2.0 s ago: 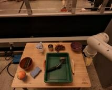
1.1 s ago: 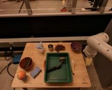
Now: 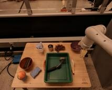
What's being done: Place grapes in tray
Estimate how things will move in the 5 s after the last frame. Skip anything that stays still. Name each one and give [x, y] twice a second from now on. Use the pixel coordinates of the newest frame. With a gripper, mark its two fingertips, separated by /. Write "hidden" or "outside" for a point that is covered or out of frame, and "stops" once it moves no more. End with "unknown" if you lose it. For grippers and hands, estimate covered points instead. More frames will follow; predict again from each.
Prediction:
robot's right gripper: [80, 57]/[78, 45] [77, 55]/[75, 44] [75, 53]/[72, 42] [72, 51]/[69, 41] [70, 51]/[67, 40] [68, 50]/[65, 40] [66, 50]/[64, 40] [64, 50]/[62, 40] [63, 50]/[61, 41] [62, 50]/[61, 41] [62, 51]/[60, 42]

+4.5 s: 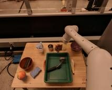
robot's right gripper: [62, 50]/[61, 41] [62, 51]/[60, 42] [62, 52]/[60, 44] [62, 53]/[60, 45] [62, 53]/[60, 46] [61, 50]/[61, 48] [62, 48]/[62, 47] [62, 49]/[61, 44] [63, 51]/[61, 43] stops

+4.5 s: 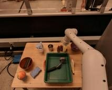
bunch of dark red grapes: [62, 49] [62, 48] [62, 48] [62, 47] [62, 47] [62, 46] [62, 46] [62, 45] [62, 47] [62, 49] [62, 51]
robot's right gripper: [63, 51]/[61, 43] [63, 52]/[61, 43] [63, 52]/[61, 44] [62, 51]/[61, 47] [62, 49]/[62, 48] [62, 48]/[62, 47] [62, 46]/[62, 45] [63, 45]/[63, 44] [64, 46]/[63, 45] [64, 47]/[64, 46] [64, 48]/[64, 48]

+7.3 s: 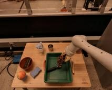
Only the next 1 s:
bunch of dark red grapes: [61, 61] [61, 62] [61, 63]
robot's right gripper: [63, 59]/[62, 58] [62, 60]/[62, 60] [62, 62]/[62, 61]

